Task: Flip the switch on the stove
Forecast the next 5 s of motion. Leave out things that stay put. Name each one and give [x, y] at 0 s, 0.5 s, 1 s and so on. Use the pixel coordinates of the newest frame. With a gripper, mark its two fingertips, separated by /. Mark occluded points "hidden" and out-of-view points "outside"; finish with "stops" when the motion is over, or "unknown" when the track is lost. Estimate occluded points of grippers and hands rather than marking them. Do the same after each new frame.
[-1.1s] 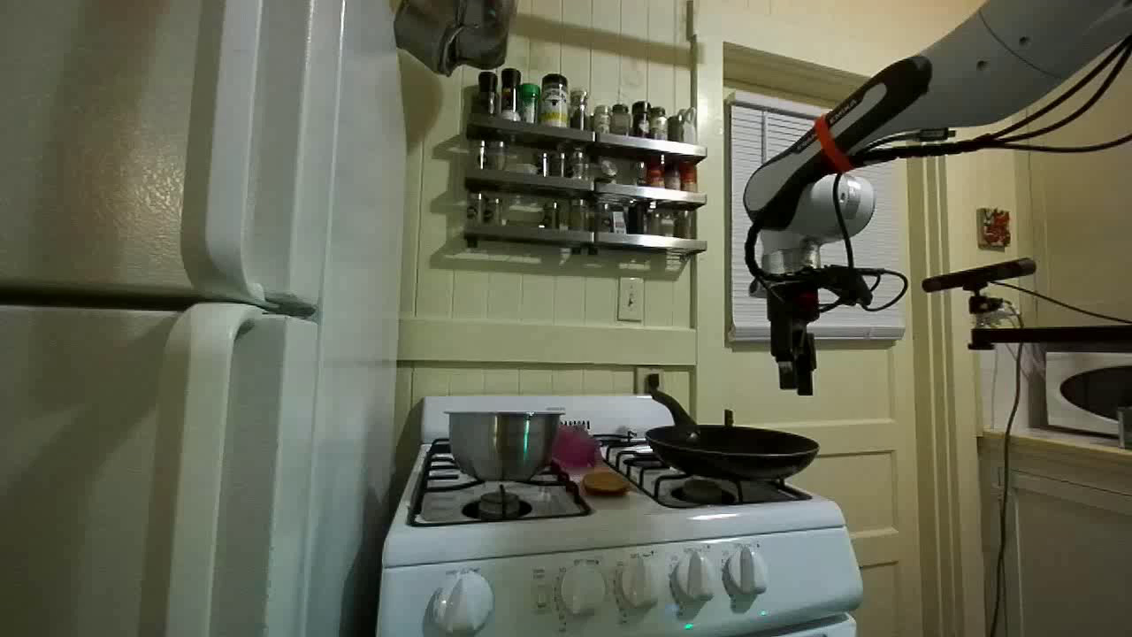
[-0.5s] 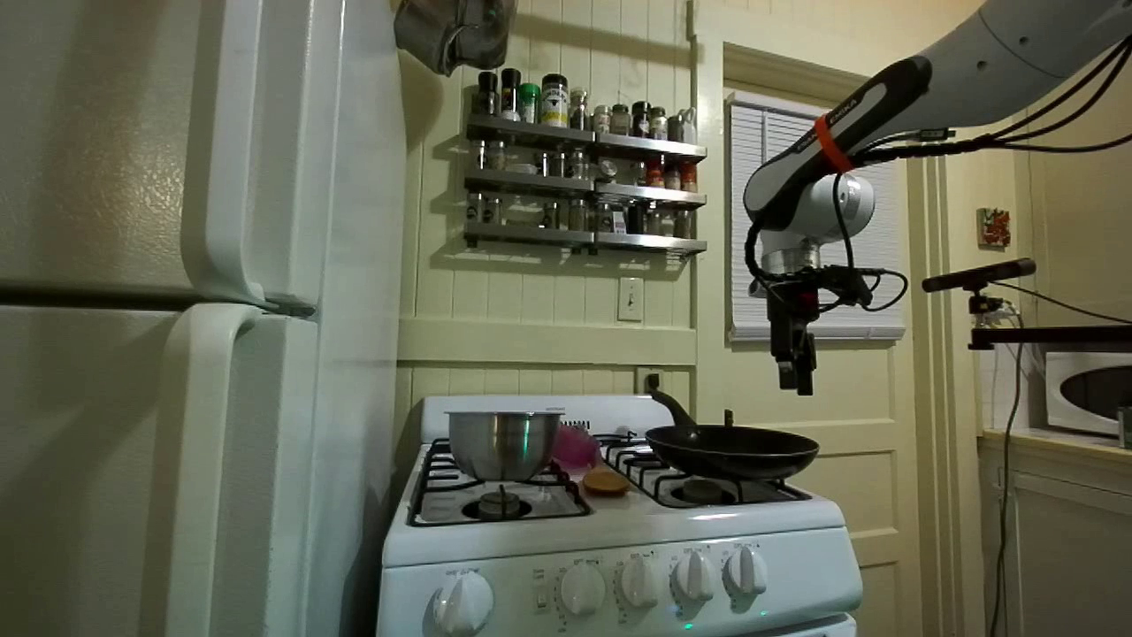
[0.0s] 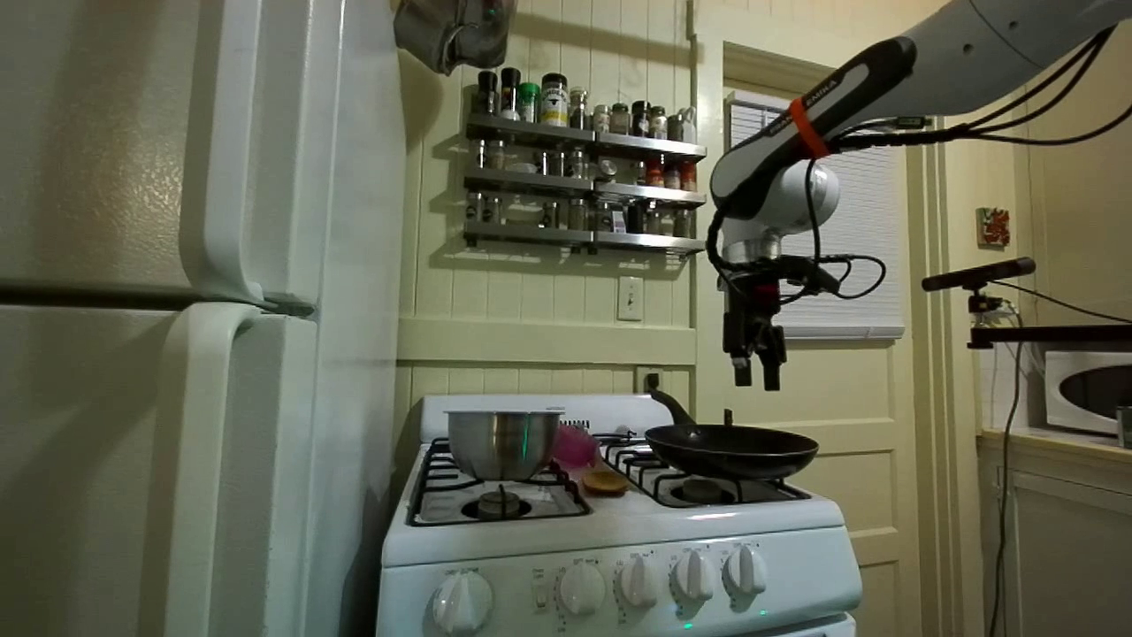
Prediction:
gripper: [774, 392]/[748, 389] [713, 394]/[662, 397] [693, 396]/[638, 400] [641, 406]/[578, 410] [611, 433]/[543, 437] [613, 453]/[546, 458] [596, 473]/[535, 480] [568, 504]/[547, 506] [557, 550]/[557, 550] [563, 568]/[562, 568] [561, 571]/[560, 571]

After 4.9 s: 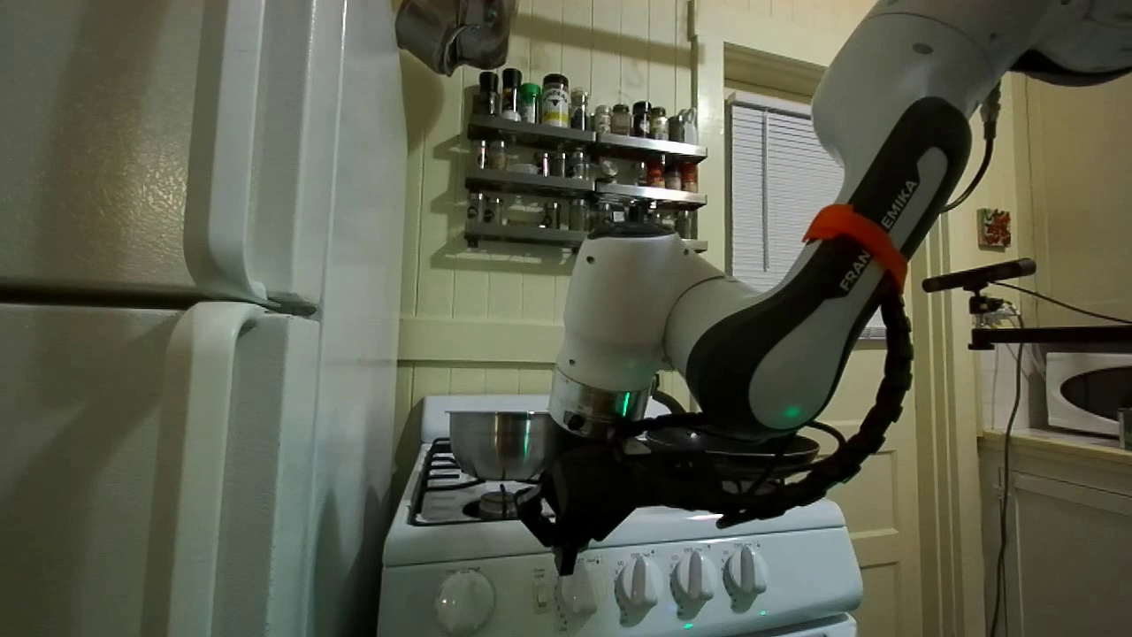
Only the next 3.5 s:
gripper: [562, 567]/[562, 567] [552, 581]/[552, 582] [545, 601]/[544, 602] [541, 600]/[541, 600] [541, 601]/[540, 601] outside outside [578, 567]/[530, 576]

